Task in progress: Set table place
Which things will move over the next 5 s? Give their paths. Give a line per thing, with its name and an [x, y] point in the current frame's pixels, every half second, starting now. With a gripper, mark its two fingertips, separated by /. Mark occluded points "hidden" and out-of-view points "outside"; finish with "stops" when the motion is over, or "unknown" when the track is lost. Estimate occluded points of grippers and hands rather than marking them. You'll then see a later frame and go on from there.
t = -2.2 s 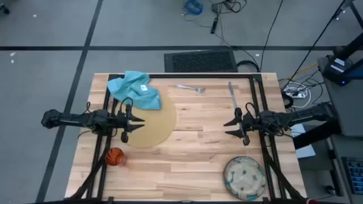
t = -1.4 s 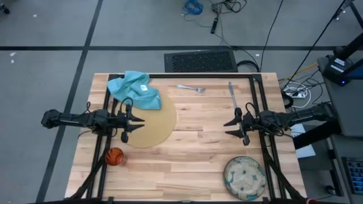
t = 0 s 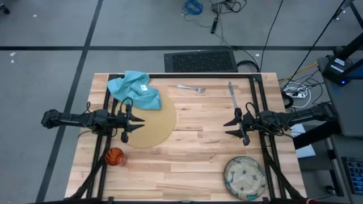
robot's left gripper: [145, 123]/[145, 126] [145, 122]/[145, 126] [136, 103]/[136, 107] [136, 90]/[138, 93] [141, 88]/[144, 91] [146, 104]/[147, 107] [150, 116]/[151, 119] [156, 124]/[156, 124] [159, 143]/[159, 147] [161, 138]/[162, 146] [161, 139]/[162, 144]
robot's right gripper: [225, 132]/[223, 126] [225, 131]/[223, 125] [228, 113]/[228, 107] [217, 96]/[219, 91] [201, 92]/[204, 88] [190, 106]/[192, 102] [188, 109]/[190, 105] stops

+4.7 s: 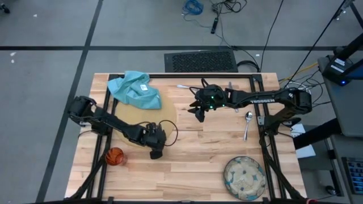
round tan placemat: [145, 118] [146, 119] [162, 134] [171, 146] [176, 152] [177, 153] stops
teal cloth napkin: [135, 91] [136, 91] [146, 101] [155, 110] [160, 115] stops
robot's left gripper: [161, 136]/[162, 144] [161, 141]/[161, 142] [176, 158]/[176, 158] [185, 174]/[185, 174] [191, 179]/[191, 180] [194, 167]/[193, 172] [188, 160]/[188, 165] [194, 158]/[194, 163] [164, 122]/[165, 126] [163, 122]/[164, 127] [173, 125]/[173, 129]
robot's right gripper: [188, 110]/[190, 106] [188, 110]/[190, 106] [192, 106]/[193, 102] [200, 101]/[201, 96] [201, 102]/[202, 97] [201, 102]/[202, 97] [201, 103]/[203, 98] [202, 103]/[203, 98] [200, 112]/[202, 107] [205, 126]/[207, 121] [212, 136]/[214, 131]

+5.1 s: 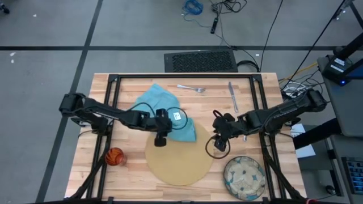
teal cloth napkin: [161, 113] [161, 113] [161, 113] [158, 110] [149, 102] stops
robot's left gripper: [172, 127]/[172, 131] [170, 128]/[170, 132] [168, 129]/[168, 133] [165, 109]/[165, 109] [142, 88]/[142, 88] [144, 93]/[145, 94] [142, 89]/[146, 93] [175, 116]/[177, 121] [196, 154]/[196, 159] [200, 163]/[199, 169] [201, 163]/[200, 169]
robot's right gripper: [212, 137]/[214, 132] [211, 135]/[213, 129] [211, 134]/[213, 129] [211, 134]/[213, 129] [211, 134]/[213, 129] [210, 134]/[212, 129] [210, 135]/[211, 129] [215, 143]/[217, 138] [249, 154]/[253, 149] [256, 161]/[258, 155] [253, 154]/[254, 152]

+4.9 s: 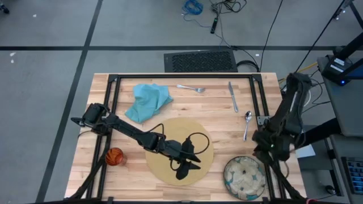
patterned ceramic plate: [244, 178] [244, 178] [244, 178] [242, 177] [222, 166] [200, 161] [185, 165] [181, 164] stops
robot's left gripper: [200, 163]/[200, 169] [200, 165]/[200, 171] [200, 165]/[200, 171] [200, 165]/[200, 171] [194, 152]/[194, 158] [179, 144]/[180, 150] [176, 147]/[177, 154] [173, 152]/[174, 158] stops
robot's right gripper: [253, 154]/[254, 151] [254, 162]/[255, 160] [252, 162]/[255, 158] [250, 162]/[250, 161] [237, 154]/[237, 154] [214, 146]/[214, 146] [192, 151]/[192, 151] [191, 147]/[191, 147] [190, 146]/[192, 143] [196, 143]/[199, 139] [195, 150]/[198, 147]

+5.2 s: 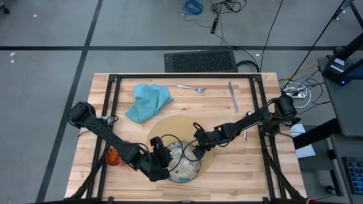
patterned ceramic plate: [181, 162] [179, 165] [176, 159] [176, 154] [177, 151] [179, 154] [182, 153] stops
robot's right gripper: [194, 152]/[197, 149] [191, 151]/[191, 151] [185, 144]/[185, 144] [188, 132]/[188, 132] [188, 139]/[188, 139] [191, 141]/[191, 141] [196, 139]/[196, 139] [193, 134]/[193, 134] [189, 138]/[189, 138] [191, 139]/[191, 139] [192, 136]/[192, 136]

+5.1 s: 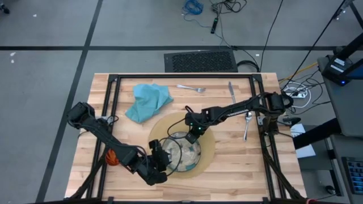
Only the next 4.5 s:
teal cloth napkin: [148, 103] [148, 103] [148, 103] [148, 103] [148, 103] [150, 104] [152, 105] [158, 112] [167, 123] [168, 118]
robot's left gripper: [170, 155]/[172, 162] [170, 155]/[172, 161] [168, 138]/[170, 144] [159, 99]/[161, 104] [162, 100]/[164, 105] [159, 106]/[161, 110] [159, 105]/[159, 105] [160, 101]/[160, 101] [149, 91]/[149, 91] [165, 83]/[165, 83]
robot's right gripper: [192, 136]/[192, 136] [191, 137]/[195, 133] [193, 127]/[195, 121] [208, 113]/[210, 107] [204, 109]/[207, 104] [204, 102]/[207, 96] [203, 101]/[207, 95] [188, 105]/[189, 99] [184, 101]/[185, 95] [175, 102]/[177, 96]

